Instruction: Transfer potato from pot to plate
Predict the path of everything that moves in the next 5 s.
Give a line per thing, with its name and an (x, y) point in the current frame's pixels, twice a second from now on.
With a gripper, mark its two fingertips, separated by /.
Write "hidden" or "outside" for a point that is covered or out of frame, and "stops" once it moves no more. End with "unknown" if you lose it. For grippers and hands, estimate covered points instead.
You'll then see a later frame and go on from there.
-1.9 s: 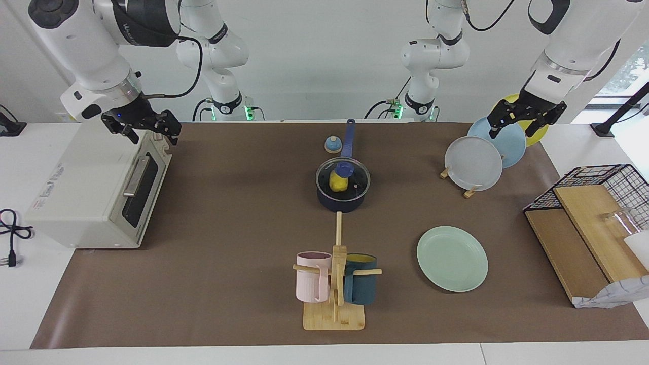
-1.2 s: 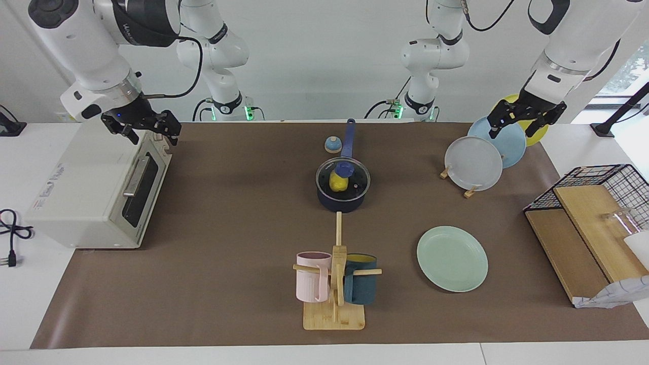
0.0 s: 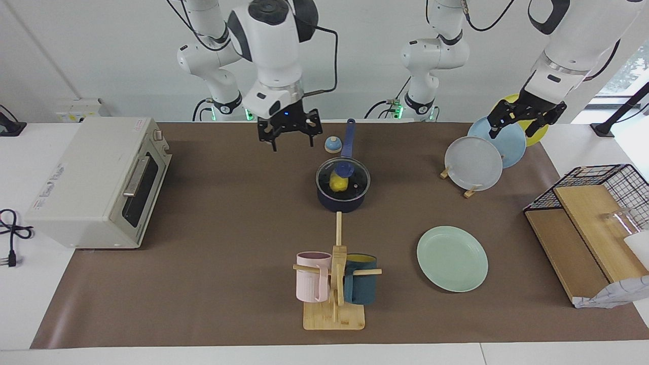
glass lid with blue knob: (343, 178) (343, 178) (343, 178) (343, 178) (343, 178) (343, 178) (340, 177) (249, 212) (219, 222) (209, 228) (208, 230)
robot's left gripper: (495, 135)/(528, 133) (495, 135)/(528, 133) (495, 135)/(528, 133) (495, 135)/(528, 133) (495, 135)/(528, 133) (495, 135)/(528, 133) (495, 135)/(529, 133) (488, 136)/(522, 135) (379, 152)/(409, 149) (331, 181)/(357, 178) (329, 184)/(354, 181)
robot's right gripper: (295, 151)/(327, 147) (328, 165)/(357, 160) (330, 167)/(357, 162) (331, 170)/(358, 165) (332, 173)/(357, 168) (335, 173)/(353, 170) (320, 172)/(340, 168) (238, 203)/(261, 198) (203, 218)/(225, 214) (193, 226)/(214, 221) (192, 227)/(214, 223)

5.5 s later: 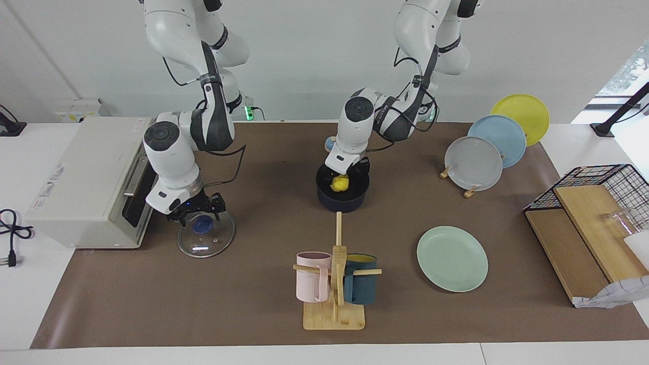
yellow potato: (340, 181) (344, 182) (347, 182) (371, 179) (416, 192) (450, 251) (454, 258) stops
robot's left gripper: (330, 184)/(354, 180) (334, 185)/(349, 182) (335, 185)/(351, 182) (376, 180)/(393, 175) (441, 211)/(459, 208) (447, 257)/(465, 255) (448, 260)/(467, 259) (465, 250)/(496, 247) (512, 175)/(546, 170) (500, 142)/(533, 137) (494, 149)/(526, 145)
robot's right gripper: (186, 224)/(217, 218) (160, 170)/(196, 166) (155, 150)/(191, 147) (152, 148)/(188, 146) (144, 147)/(180, 146) stops

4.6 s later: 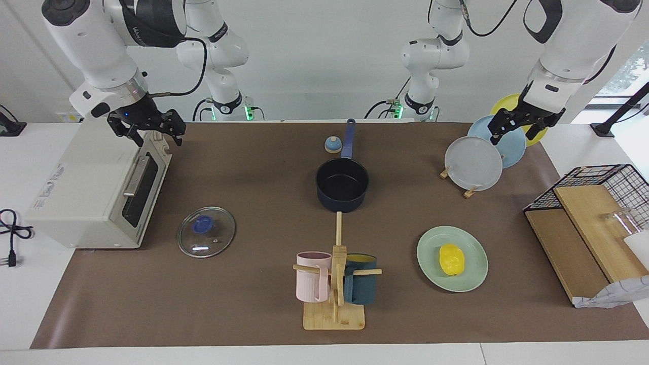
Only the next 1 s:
robot's left gripper: (497, 142)/(530, 137) (494, 150)/(525, 146) (483, 153)/(514, 149)

